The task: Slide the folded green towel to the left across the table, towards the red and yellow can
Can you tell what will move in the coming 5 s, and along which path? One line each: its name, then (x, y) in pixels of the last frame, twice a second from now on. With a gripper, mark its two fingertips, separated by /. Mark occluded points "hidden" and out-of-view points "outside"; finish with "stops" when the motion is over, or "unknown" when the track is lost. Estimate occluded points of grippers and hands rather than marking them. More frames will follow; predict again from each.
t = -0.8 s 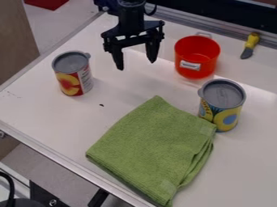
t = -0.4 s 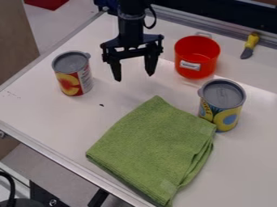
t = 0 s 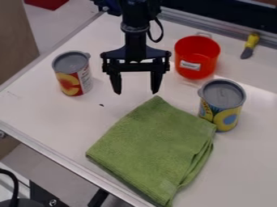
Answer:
folded green towel: (155, 148) (155, 148) (155, 148) (155, 148) (149, 147) (142, 147) (128, 142) (112, 135) (105, 131) stops
black robot gripper: (118, 94)/(155, 93) (132, 110)/(159, 110) (145, 126)/(163, 127) (159, 143)/(167, 144) (156, 146)/(162, 148) (149, 146)/(156, 147) (137, 142)/(143, 143) (121, 134)/(127, 135) (114, 128)/(120, 130) (113, 115)/(120, 116) (113, 96)/(119, 96)

